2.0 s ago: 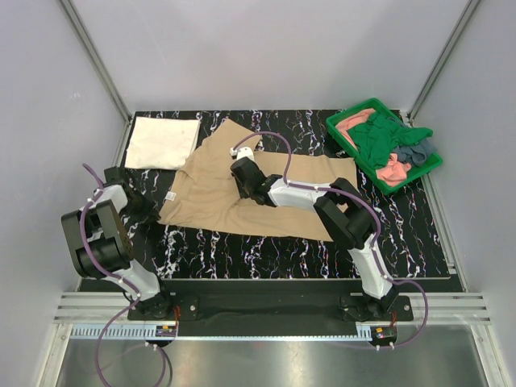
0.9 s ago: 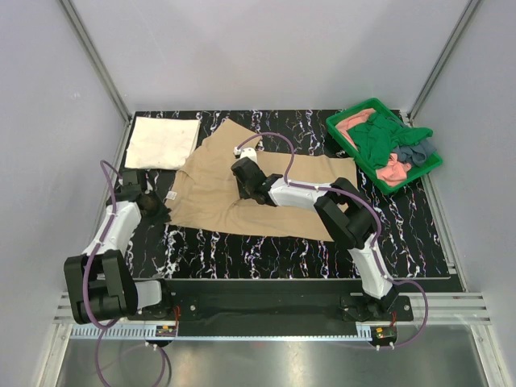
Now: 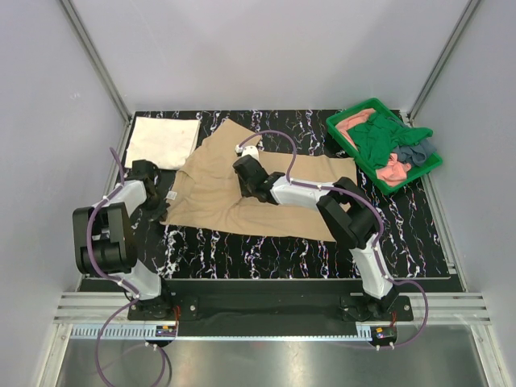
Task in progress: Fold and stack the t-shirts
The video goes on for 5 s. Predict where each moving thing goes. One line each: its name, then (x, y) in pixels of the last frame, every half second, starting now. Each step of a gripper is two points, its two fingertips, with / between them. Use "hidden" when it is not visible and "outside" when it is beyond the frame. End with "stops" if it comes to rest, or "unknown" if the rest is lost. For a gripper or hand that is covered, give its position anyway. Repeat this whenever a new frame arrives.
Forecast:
robot's left gripper: (163, 219)/(163, 219) (163, 217)/(163, 217) (162, 220)/(162, 220) (158, 222)/(158, 222) (151, 218)/(156, 214) (183, 175)/(191, 172) (193, 182)/(201, 180) (196, 186)/(203, 185) (199, 184)/(205, 184) (202, 184)/(206, 183) (205, 182)/(205, 182)
robot's right gripper: (247, 187)/(247, 187) (251, 189)/(257, 187) (274, 215)/(277, 215) (296, 227)/(299, 227) (299, 229)/(305, 230) (248, 186)/(258, 187) (242, 190)/(249, 190) (242, 190)/(248, 190) (243, 190)/(246, 190) stops

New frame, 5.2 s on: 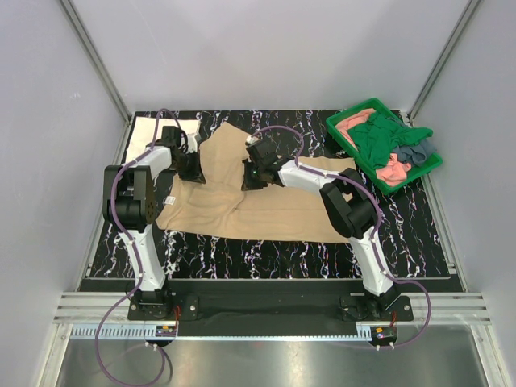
tan t-shirt: (256, 193) (256, 193) (256, 193) (256, 193) (256, 193) (256, 193) (253, 195) (249, 200) stops
robot's left gripper: (205, 181)/(205, 181) (205, 174)/(205, 174) (203, 169)/(203, 169) (201, 170)/(201, 170) (197, 172)/(201, 171) (184, 176)/(190, 175) (182, 213)/(186, 211) (169, 227)/(173, 224) (170, 153)/(181, 149) (184, 151)/(194, 150) (182, 153)/(195, 152)
robot's right gripper: (244, 189)/(244, 189) (244, 186)/(244, 186) (244, 183)/(244, 183) (244, 179)/(248, 179) (238, 184)/(239, 184) (245, 192)/(247, 192) (263, 180)/(269, 180) (302, 186)/(311, 189) (319, 170)/(328, 173) (324, 159)/(332, 161) (329, 158)/(337, 158)

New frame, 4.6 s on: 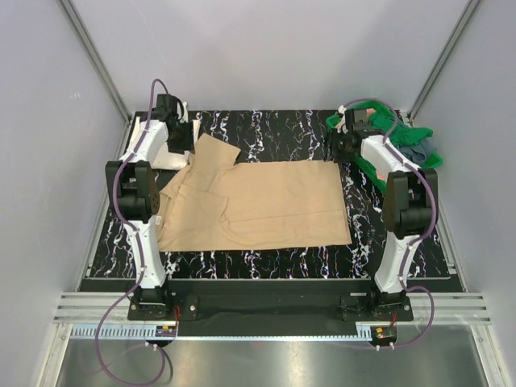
robot's left gripper: (184, 153)/(194, 152) (183, 153)/(195, 152) (188, 155)/(198, 155) (197, 151)/(197, 151) (198, 151)/(198, 151) (196, 150)/(196, 150) (183, 148)/(183, 148) (175, 160)/(175, 160) (175, 160)/(183, 159) (186, 152)/(195, 151) (188, 156)/(188, 156)
robot's right gripper: (325, 160)/(333, 161) (330, 158)/(339, 158) (331, 156)/(340, 155) (330, 163)/(339, 161) (331, 161)/(337, 160) (334, 160)/(334, 160) (344, 154)/(344, 154) (351, 159)/(351, 159) stops

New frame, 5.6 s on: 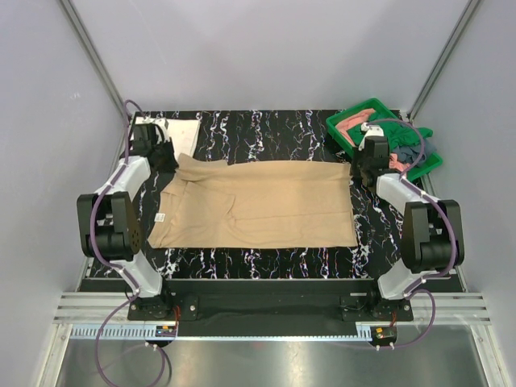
robot's left gripper: (177, 165)/(177, 165) (174, 176)/(174, 176) (175, 186)/(175, 186) (177, 193)/(177, 193) (172, 197)/(174, 196) (172, 190)/(179, 187) (198, 190)/(205, 187) (181, 185)/(193, 180) (172, 188)/(183, 185) (182, 187)/(182, 187) (179, 185)/(184, 184)
robot's right gripper: (355, 166)/(355, 166) (357, 176)/(357, 176) (357, 186)/(357, 186) (353, 201)/(357, 203) (346, 200)/(349, 202) (299, 188)/(301, 189) (282, 202)/(284, 202) (281, 203)/(283, 203) (257, 178)/(263, 178) (226, 181)/(234, 181) (221, 181)/(225, 180)

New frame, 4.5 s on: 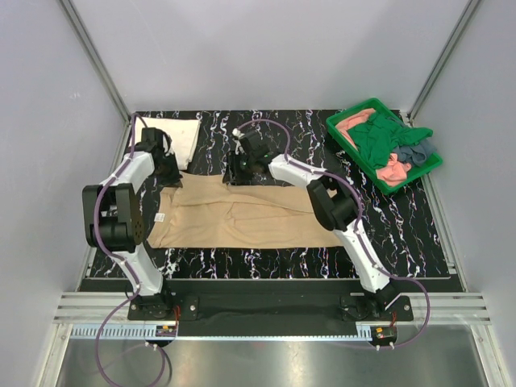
robot's left gripper: (181, 186)/(182, 186) (179, 185)/(184, 184) (182, 186)/(182, 186) (181, 186)/(181, 186) (177, 205)/(177, 205) (172, 216)/(172, 216) (171, 218)/(171, 218) (170, 233)/(175, 231) (155, 180)/(165, 175) (168, 187)/(175, 183) (168, 186)/(168, 186)
robot's right gripper: (224, 182)/(232, 181) (221, 181)/(223, 181) (221, 181)/(221, 181) (215, 175)/(215, 175) (220, 191)/(220, 191) (218, 207)/(218, 207) (220, 209)/(220, 209) (221, 213)/(221, 213) (225, 209)/(227, 209) (240, 199)/(241, 199) (272, 194)/(273, 194)

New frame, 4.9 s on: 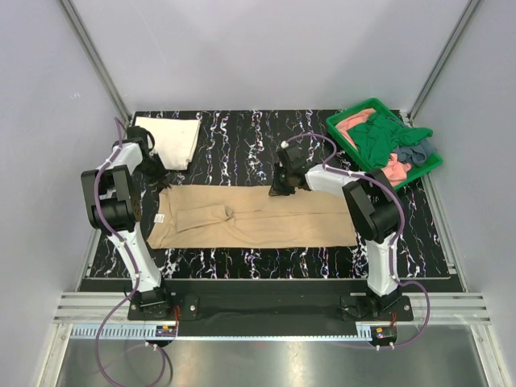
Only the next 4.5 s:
tan t-shirt: (254, 217) (254, 216) (255, 215) (255, 215) (255, 215) (255, 215) (255, 216) (262, 218) (278, 212) (298, 202)
robot's left gripper: (169, 187)/(169, 187) (158, 188)/(163, 185) (172, 197)/(178, 193) (174, 216)/(180, 212) (167, 216)/(174, 212) (163, 209)/(171, 205) (196, 200)/(205, 197) (208, 211)/(217, 209) (226, 197)/(234, 196) (253, 163)/(262, 162)
robot's right gripper: (271, 194)/(272, 194) (273, 193)/(274, 193) (243, 194)/(248, 195) (219, 215)/(227, 214) (231, 217)/(231, 217) (232, 208)/(235, 207) (289, 196)/(291, 196) (320, 210)/(321, 211) (347, 211)/(349, 212) (344, 198)/(346, 199)

